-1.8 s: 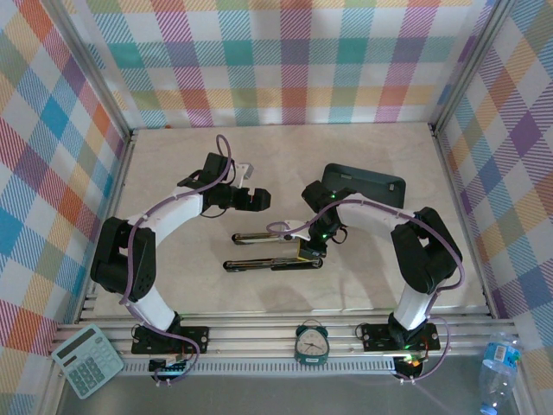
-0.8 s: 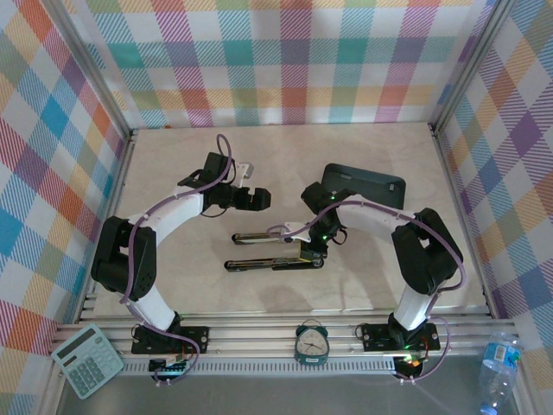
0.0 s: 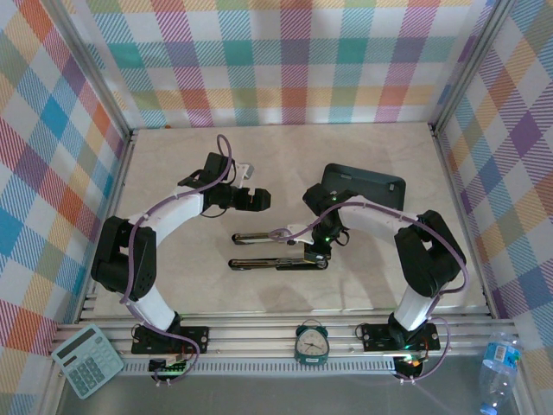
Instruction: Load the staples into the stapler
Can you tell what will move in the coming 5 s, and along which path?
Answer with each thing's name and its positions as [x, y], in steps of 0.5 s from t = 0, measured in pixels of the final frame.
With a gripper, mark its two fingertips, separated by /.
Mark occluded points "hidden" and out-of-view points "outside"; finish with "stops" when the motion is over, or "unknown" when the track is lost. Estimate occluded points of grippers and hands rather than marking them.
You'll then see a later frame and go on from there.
robot's left gripper: [245, 201]/[269, 203] [245, 202]/[268, 204] [245, 202]/[268, 204] [245, 202]/[268, 204] [254, 199]/[266, 217] [247, 237]/[247, 261] [237, 253]/[234, 276] [240, 253]/[238, 269] [239, 258]/[238, 266] [237, 256]/[237, 263] [235, 249]/[234, 256]
robot's right gripper: [306, 259]/[306, 257] [309, 260]/[308, 256] [309, 261]/[309, 256] [309, 253]/[310, 245] [318, 226]/[326, 223] [327, 243]/[335, 246] [328, 253]/[335, 256] [328, 258]/[335, 261] [323, 259]/[329, 262] [321, 263]/[325, 265] [317, 265]/[322, 268]

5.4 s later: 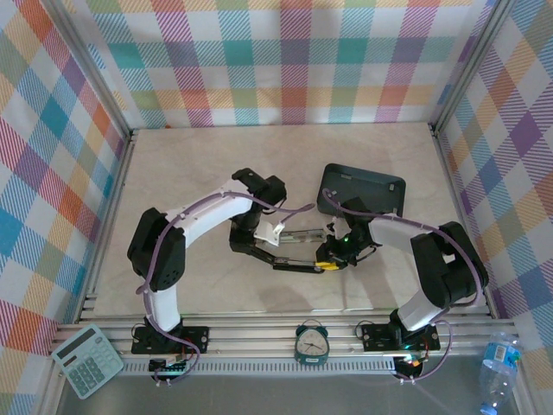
black stapler: [281, 260] [283, 260] [286, 259] [288, 259] [289, 259] [293, 255] [293, 256] [292, 258] [292, 259] [291, 259] [288, 260]
robot's left gripper: [241, 242]/[240, 249] [261, 236]/[262, 243] [288, 237]/[289, 244] [299, 239]/[300, 246] [304, 241]/[305, 247] [309, 238]/[310, 245] [316, 244]/[316, 251] [315, 249]/[316, 260] [298, 222]/[305, 239] [265, 224]/[279, 235] [267, 221]/[280, 232]
robot's right gripper: [316, 264]/[320, 266] [314, 262]/[317, 264] [311, 260]/[314, 261] [310, 259]/[312, 260] [309, 258]/[312, 260] [311, 260]/[316, 263] [330, 255]/[336, 259] [339, 260]/[346, 266] [337, 249]/[345, 256] [310, 248]/[321, 253] [308, 257]/[316, 260]

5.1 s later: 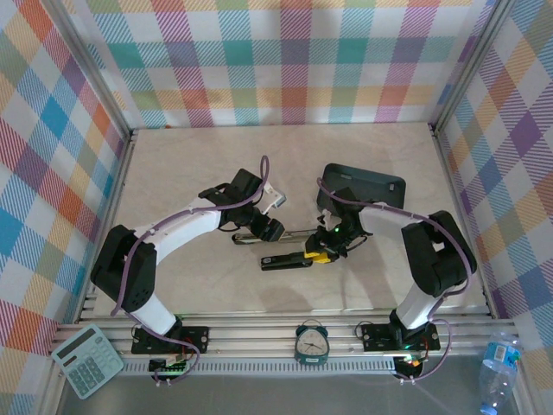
beige stapler with black tip: [279, 237] [279, 237] [279, 237] [279, 237] [279, 237] [278, 235] [271, 239] [268, 238] [266, 227] [265, 230] [264, 232]
robot's left gripper: [267, 221]/[280, 232] [257, 210]/[270, 224] [246, 211]/[249, 228] [244, 221]/[245, 238] [238, 231]/[238, 248] [240, 231]/[241, 243] [231, 235]/[231, 242] [227, 232]/[226, 239] [227, 220]/[226, 227] [225, 220]/[224, 227] [222, 222]/[221, 229]
robot's right gripper: [307, 258]/[314, 262] [308, 242]/[320, 247] [320, 224]/[331, 230] [319, 225]/[330, 230] [319, 226]/[330, 232] [320, 228]/[331, 234] [320, 229]/[330, 235] [309, 232]/[318, 237] [307, 238]/[314, 241] [305, 234]/[314, 237] [304, 228]/[310, 231]

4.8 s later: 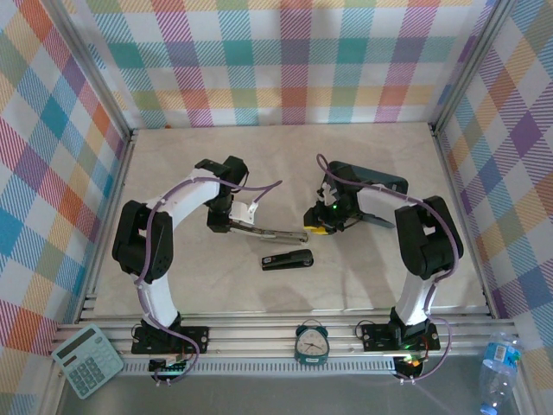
beige stapler with black tip: [264, 233] [264, 231] [269, 230] [273, 229] [278, 230] [282, 232] stops
robot's left gripper: [222, 222]/[221, 229] [223, 221]/[223, 228] [227, 218]/[226, 225] [249, 209]/[249, 216] [279, 209]/[281, 216] [298, 217]/[299, 223] [303, 223]/[304, 229] [300, 212]/[309, 225] [250, 218]/[269, 223] [251, 219]/[270, 222] [255, 210]/[275, 213]
robot's right gripper: [304, 227]/[311, 230] [303, 231]/[310, 234] [302, 234]/[308, 236] [300, 232]/[306, 234] [298, 229]/[302, 232] [298, 230]/[304, 233] [317, 241]/[324, 245] [318, 229]/[329, 234] [301, 223]/[311, 227] [302, 228]/[310, 230] [309, 214]/[323, 218]

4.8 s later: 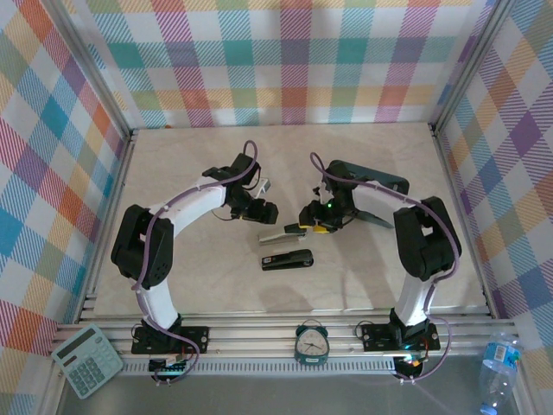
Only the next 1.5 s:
robot's left gripper: [252, 217]/[272, 221] [252, 201]/[275, 204] [178, 190]/[211, 186] [169, 214]/[200, 210]
robot's right gripper: [301, 226]/[314, 229] [346, 200]/[361, 206] [373, 195]/[401, 202] [369, 201]/[396, 204]

